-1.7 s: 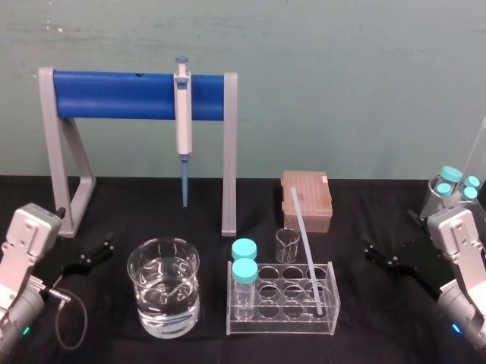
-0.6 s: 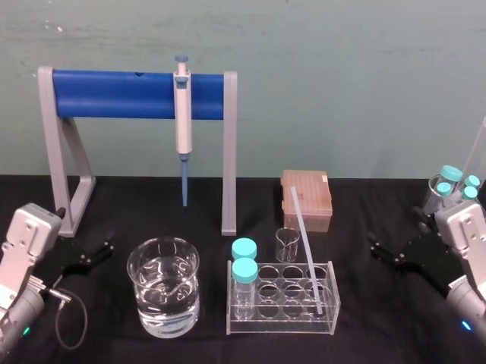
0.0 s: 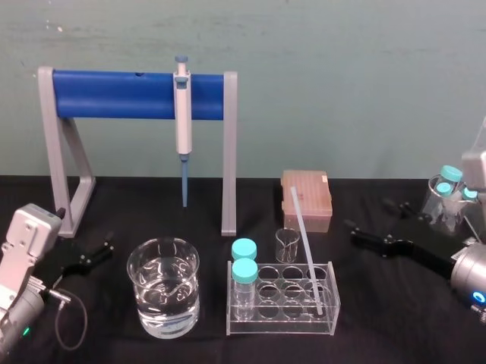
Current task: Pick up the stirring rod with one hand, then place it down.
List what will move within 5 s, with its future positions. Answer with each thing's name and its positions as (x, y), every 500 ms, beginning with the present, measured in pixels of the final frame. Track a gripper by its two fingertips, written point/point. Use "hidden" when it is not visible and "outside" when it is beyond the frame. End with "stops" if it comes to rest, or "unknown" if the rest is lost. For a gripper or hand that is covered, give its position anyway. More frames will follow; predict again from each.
white stirring rod: (307, 250) (307, 250) (307, 250) (307, 250) (307, 250) (307, 250) (307, 250) (308, 250) (312, 247) (316, 243) (320, 228)
robot's right gripper: (343, 222)/(378, 204) (319, 224)/(346, 207) (301, 231)/(327, 215) (284, 220)/(310, 208) (276, 224)/(301, 213) (273, 229)/(298, 216) (277, 228)/(294, 219) (287, 226)/(293, 223) (293, 223)/(295, 222) (299, 219)/(301, 217) (302, 205)/(304, 203)

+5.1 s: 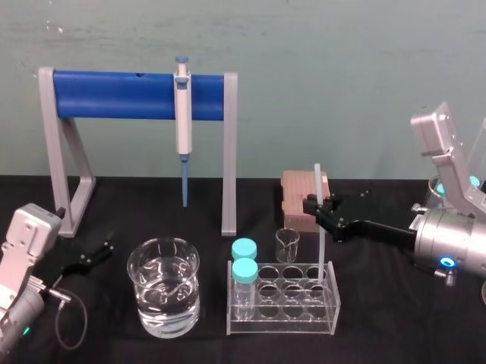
white stirring rod: (320, 224) (338, 199) (345, 190) (344, 191) (344, 191) (344, 191) (344, 191) (344, 191) (346, 186) (339, 187) (325, 202)
robot's right gripper: (303, 202)/(306, 200) (324, 173)/(327, 170) (329, 166)/(332, 164) (328, 167)/(331, 165) (328, 168)/(331, 165) (328, 168)/(331, 165) (328, 168)/(331, 165) (328, 168)/(331, 165) (331, 163)/(334, 160) (324, 164)/(326, 161) (308, 179)/(311, 177)

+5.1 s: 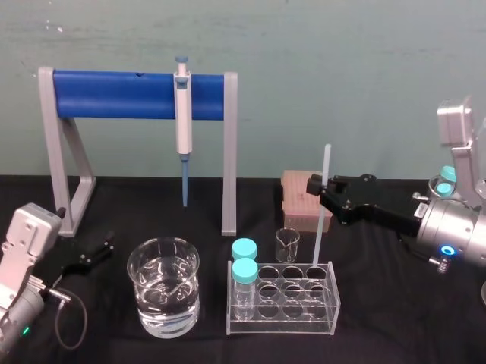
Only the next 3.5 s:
white stirring rod: (322, 206) (317, 218) (315, 231) (313, 240) (313, 244) (312, 246) (310, 248) (309, 249)
robot's right gripper: (307, 183)/(309, 180) (301, 195)/(304, 193) (300, 208)/(302, 206) (298, 218)/(301, 216) (298, 220)/(300, 218) (290, 222)/(302, 212) (297, 213)/(324, 192) (351, 201)/(392, 191)

